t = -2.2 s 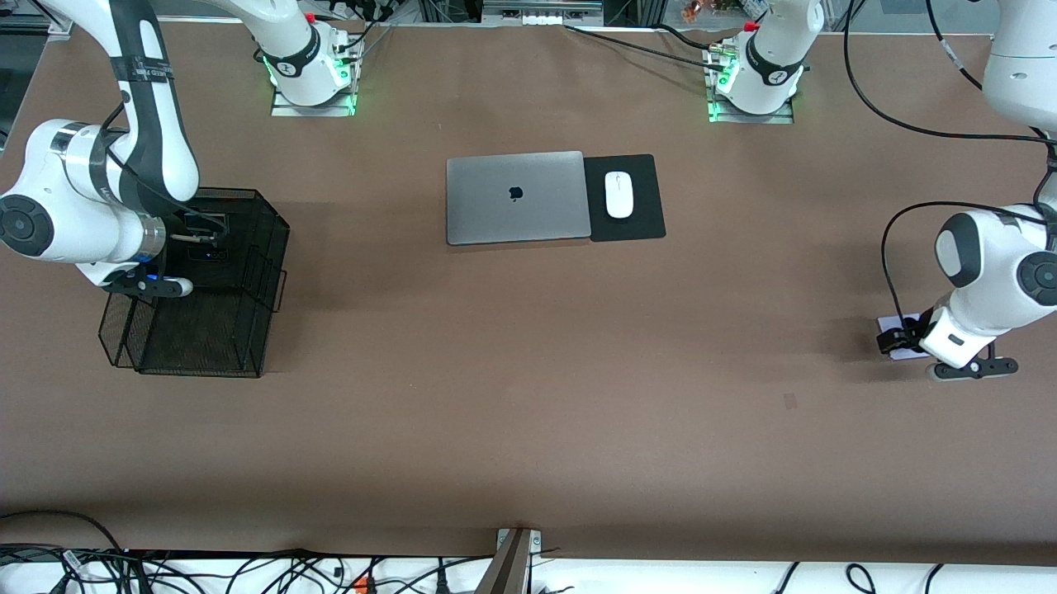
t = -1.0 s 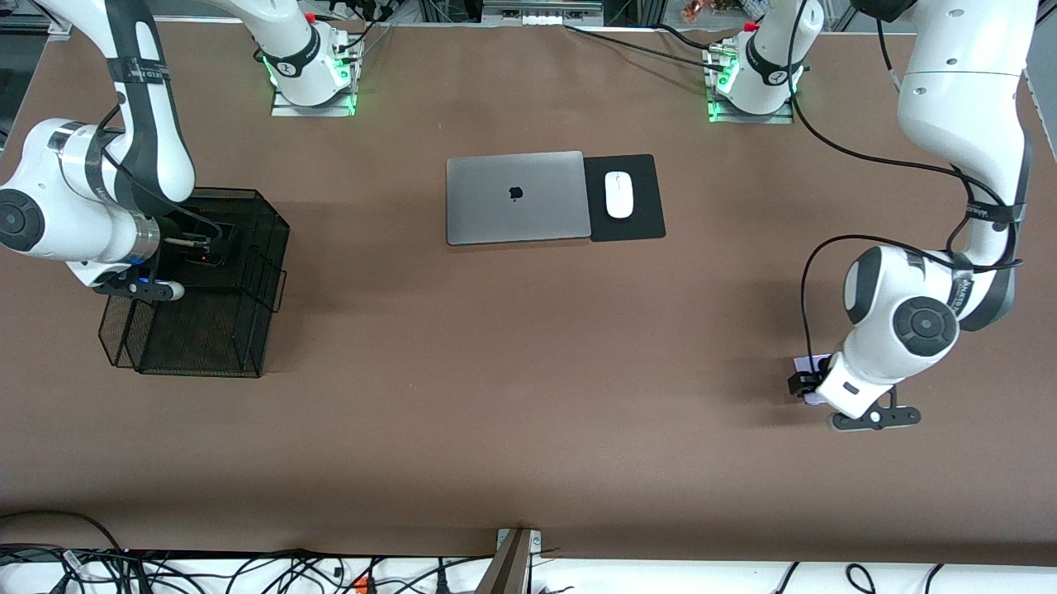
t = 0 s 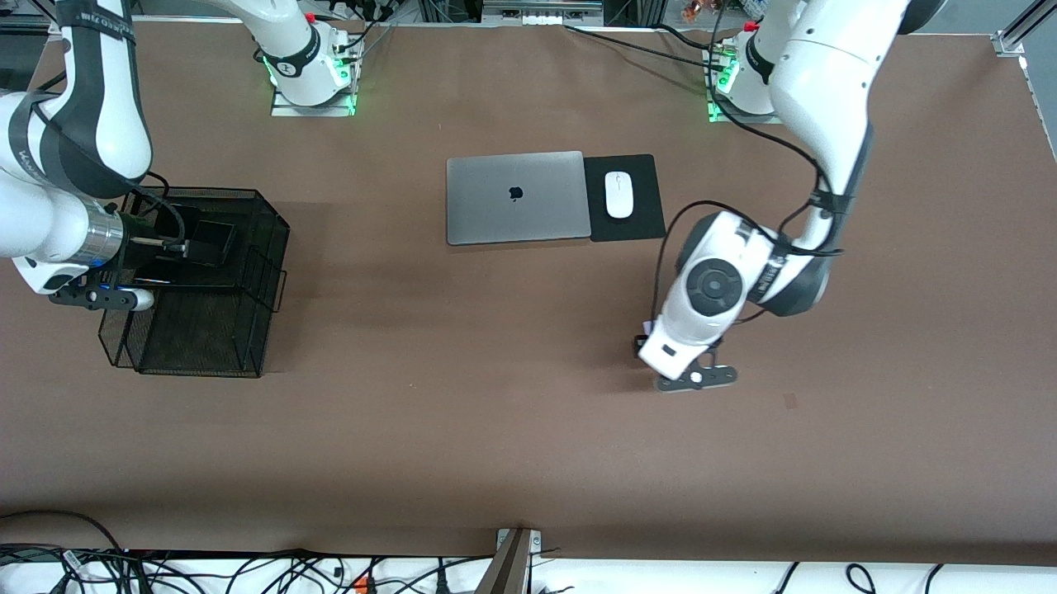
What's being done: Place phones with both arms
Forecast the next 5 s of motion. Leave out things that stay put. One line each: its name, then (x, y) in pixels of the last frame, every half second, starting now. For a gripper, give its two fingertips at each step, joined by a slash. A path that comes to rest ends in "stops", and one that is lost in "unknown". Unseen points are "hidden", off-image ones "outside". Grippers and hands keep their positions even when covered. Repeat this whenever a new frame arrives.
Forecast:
lavender folded phone: (662, 343) hidden hidden hidden hidden hidden (519, 317) stops
robot's left gripper: (644, 353)/(685, 348) (568, 343)/(607, 341) (523, 341)/(562, 341) (497, 325)/(534, 326) (497, 327)/(538, 327) (513, 336)/(557, 334) (565, 344)/(613, 344) (702, 349)/(756, 357) (833, 337)/(893, 348) (870, 298)/(936, 309) (890, 227)/(962, 240)
robot's right gripper: (168, 254)/(217, 259) (186, 251)/(237, 259) (190, 251)/(240, 259) (191, 250)/(240, 259) (196, 248)/(246, 257) (212, 247)/(263, 256) (224, 249)/(277, 254) (325, 263)/(380, 255) (439, 308)/(488, 293) (487, 315)/(530, 298) (491, 315)/(531, 300)

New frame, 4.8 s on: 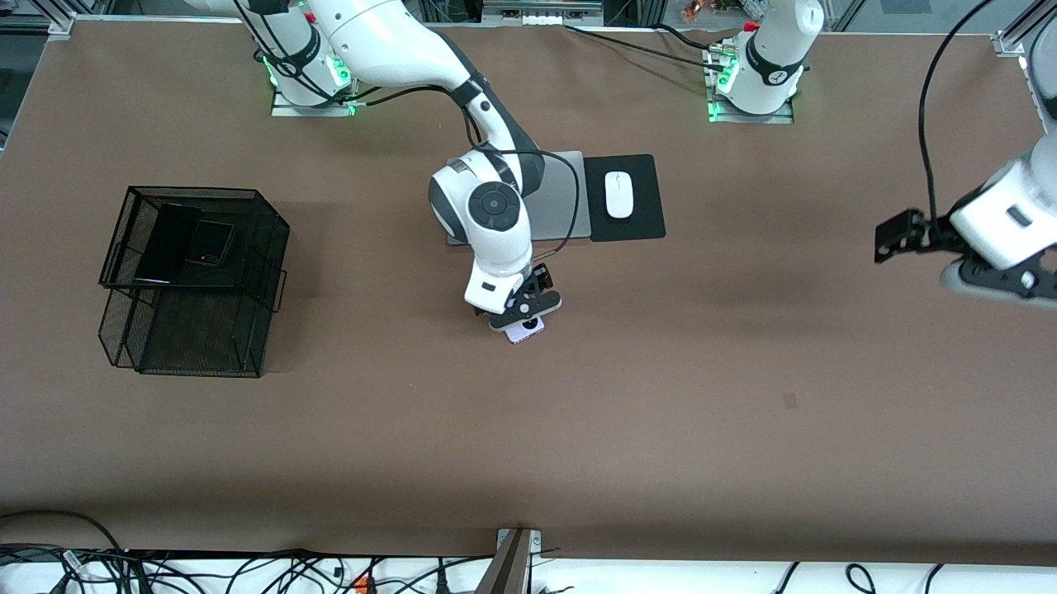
robot's left gripper: (880, 254)/(950, 266) (908, 199)/(985, 211) (846, 203)/(919, 215) (851, 207)/(923, 217) (865, 207)/(937, 216) stops
robot's right gripper: (492, 315)/(533, 299) (491, 320)/(531, 305) (495, 325)/(534, 310) (494, 326)/(534, 312) (494, 327)/(534, 312) (494, 327)/(534, 312) (497, 327)/(532, 314) (495, 329)/(530, 316) (432, 326)/(474, 316) (254, 306)/(307, 296) (112, 296)/(162, 291)

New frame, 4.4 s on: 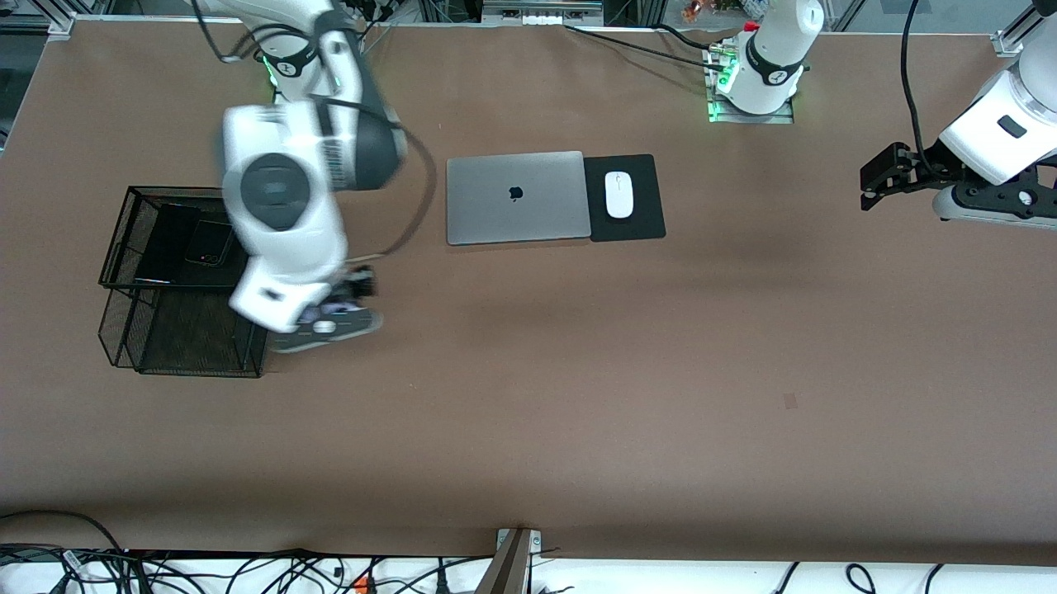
robot's right gripper: (302, 316)/(353, 304) (131, 297)/(183, 291) (134, 310)/(180, 307) (153, 317)/(195, 316) (160, 317)/(201, 318) (162, 318)/(202, 319) (156, 318)/(203, 319) (151, 325)/(199, 323) (135, 317)/(184, 312) (133, 256)/(183, 258) (152, 232)/(202, 244)

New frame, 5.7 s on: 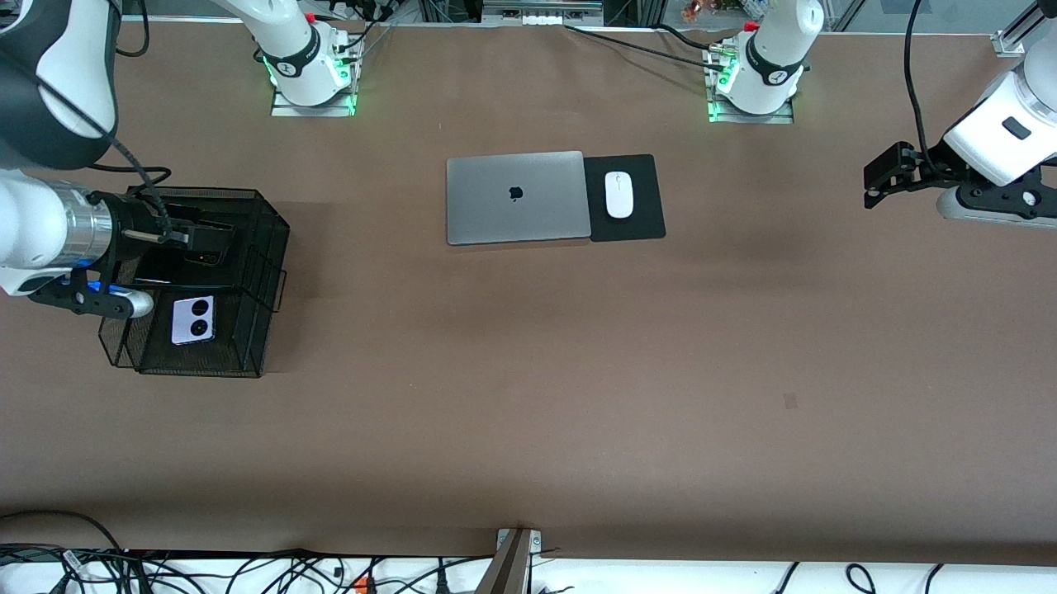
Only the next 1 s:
robot's right gripper: (170, 226)/(227, 238) (139, 243)/(198, 252) (150, 257)/(207, 262)

